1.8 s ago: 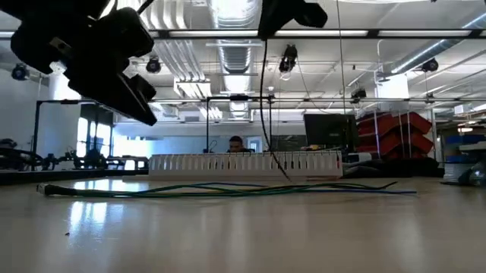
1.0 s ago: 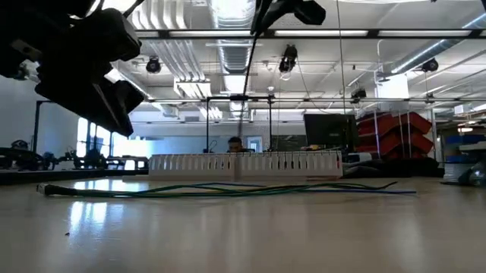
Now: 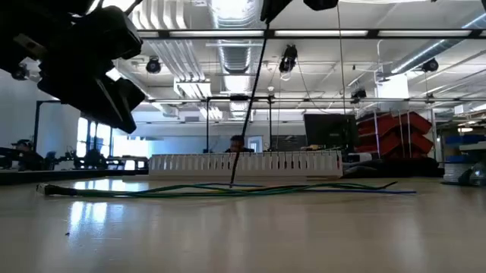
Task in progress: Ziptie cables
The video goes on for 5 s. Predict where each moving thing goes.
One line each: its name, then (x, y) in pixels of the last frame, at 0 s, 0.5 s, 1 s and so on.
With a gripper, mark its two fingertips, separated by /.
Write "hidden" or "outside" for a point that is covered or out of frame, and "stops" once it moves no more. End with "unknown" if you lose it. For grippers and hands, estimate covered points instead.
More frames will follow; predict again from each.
black zip tie: (251, 102) (255, 101) (260, 101) (261, 109) (257, 123) (254, 132) (253, 133) (256, 126) (255, 129) (256, 134) (264, 129)
left gripper: (130, 133)/(136, 127) (130, 133)/(136, 127) (130, 133)/(136, 127) (130, 133)/(136, 127) (128, 134)/(133, 129) (109, 110)/(119, 106) (94, 93)/(107, 88) (92, 91)/(104, 86) (95, 101)/(109, 98) (116, 137)/(137, 133) (160, 179)/(185, 169)
right gripper: (268, 23)/(264, 20) (270, 21)/(265, 19) (272, 20)/(267, 18) (271, 37)/(266, 36) (264, 61)/(258, 60) (264, 71)/(258, 70) (263, 70)/(256, 68) (260, 58)/(253, 57) (261, 57)/(255, 56) (263, 59)/(256, 57) (265, 51)/(259, 49)

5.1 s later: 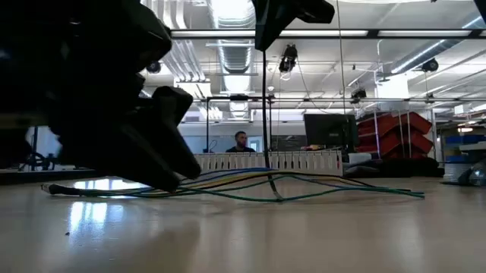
black zip tie: (264, 129) (264, 129) (264, 127) (273, 134) (281, 141) (290, 148) (300, 173) (304, 176) (303, 177) (302, 180) (303, 182)
multicolored cable bundle: (231, 185) (231, 186) (231, 187) (233, 188) (235, 189) (237, 190) (240, 193) stops
left gripper: (175, 189)/(197, 177) (216, 204)/(226, 193) (213, 204)/(222, 196) (229, 191)/(236, 184) (244, 178)/(250, 171) (260, 165)/(264, 159) (270, 155)/(275, 149) (284, 122)/(290, 111) (287, 119)/(291, 111) (288, 121)/(291, 115) (287, 125)/(289, 119)
right gripper: (264, 52)/(258, 50) (264, 53)/(257, 52) (264, 55)/(258, 53) (271, 64)/(265, 63) (278, 74)/(271, 72) (285, 83)/(278, 82) (289, 95)/(282, 93) (284, 95)/(277, 93) (282, 98)/(275, 96) (287, 79)/(276, 75) (297, 60)/(285, 55)

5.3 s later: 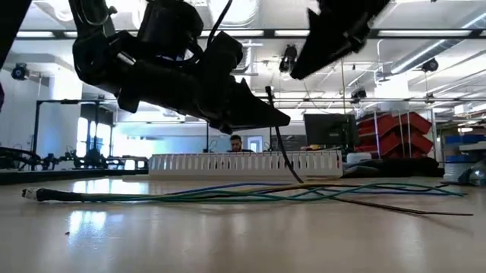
black zip tie: (304, 183) (305, 183) (305, 183) (307, 182) (308, 181) (306, 176) (305, 171) (305, 171) (306, 174) (307, 179) (307, 181)
left gripper: (287, 125)/(289, 119) (287, 126)/(289, 120) (288, 125)/(290, 119) (287, 126)/(289, 120) (284, 120)/(286, 113) (280, 106)/(283, 99) (282, 101)/(283, 93) (283, 100)/(284, 92) (284, 97)/(284, 89) (283, 93)/(284, 86) (288, 92)/(289, 85)
right gripper: (298, 79)/(292, 75) (296, 80)/(295, 71) (284, 102)/(284, 92) (269, 108)/(269, 100) (264, 102)/(263, 96) (269, 91)/(267, 85) (271, 87)/(269, 81) (278, 89)/(277, 83) (281, 93)/(280, 86) (281, 97)/(281, 91) (282, 102)/(281, 95)

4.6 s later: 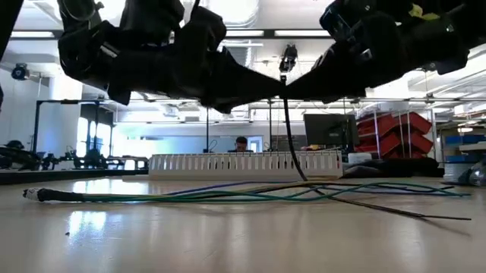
left gripper: (283, 93)/(284, 85) (289, 92)/(290, 85) (295, 91)/(296, 84) (294, 92)/(296, 84) (293, 92)/(295, 84) (292, 93)/(294, 85) (292, 93)/(294, 86) (291, 94)/(294, 88) (291, 97)/(293, 90) stops
right gripper: (281, 98)/(281, 92) (282, 103)/(281, 96) (283, 108)/(280, 101) (282, 111)/(280, 105) (282, 115)/(280, 108) (281, 115)/(279, 109) (279, 112)/(277, 105) (283, 110)/(280, 103) (299, 98)/(296, 91) (315, 87)/(312, 80) (324, 80)/(322, 73)

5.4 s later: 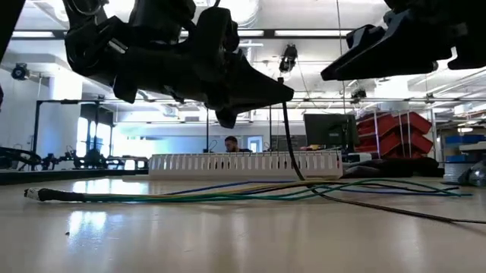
black zip tie: (307, 183) (307, 183) (308, 184) (310, 187) (313, 190) (316, 192) (322, 195) (324, 197) (327, 198) (331, 200) (332, 201)
left gripper: (291, 99)/(293, 91) (291, 99)/(293, 91) (290, 102)/(293, 94) (289, 105)/(292, 98) (288, 112)/(290, 105) (285, 121)/(288, 114) (281, 132)/(284, 126) (279, 137)/(282, 131) (278, 141)/(280, 135) (277, 147)/(279, 140) (277, 149)/(279, 143)
right gripper: (323, 80)/(321, 73) (324, 80)/(322, 73) (324, 78)/(321, 72) (322, 69)/(320, 63) (334, 61)/(324, 52) (387, 110)/(359, 90) (464, 167)/(423, 153) (484, 185)/(469, 174) (484, 201)/(484, 188) (484, 213)/(484, 202) (484, 214)/(484, 208)

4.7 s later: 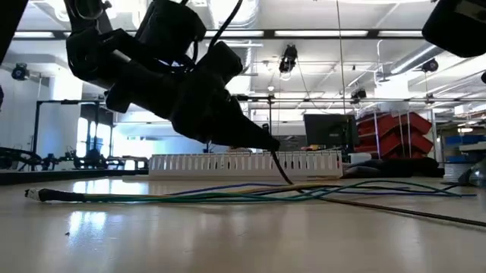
black zip tie: (332, 200) (332, 201) (332, 201) (332, 200) (334, 194) (325, 168) (305, 153) (294, 147) (289, 144) (286, 142) (287, 140)
left gripper: (277, 149)/(279, 143) (277, 149)/(279, 143) (277, 149)/(279, 143) (278, 148)/(280, 141) (281, 141)/(283, 135) (289, 117)/(292, 110) (288, 112)/(290, 105) (283, 118)/(286, 110) (278, 121)/(281, 114) (281, 117)/(283, 109) (280, 111)/(282, 103)
right gripper: (484, 216)/(484, 209) (484, 212)/(484, 208) (473, 204)/(464, 201) (438, 200)/(430, 197) (408, 191)/(398, 186) (369, 151)/(357, 146) (314, 144)/(307, 137) (286, 129)/(281, 121) (276, 113)/(273, 105) stops

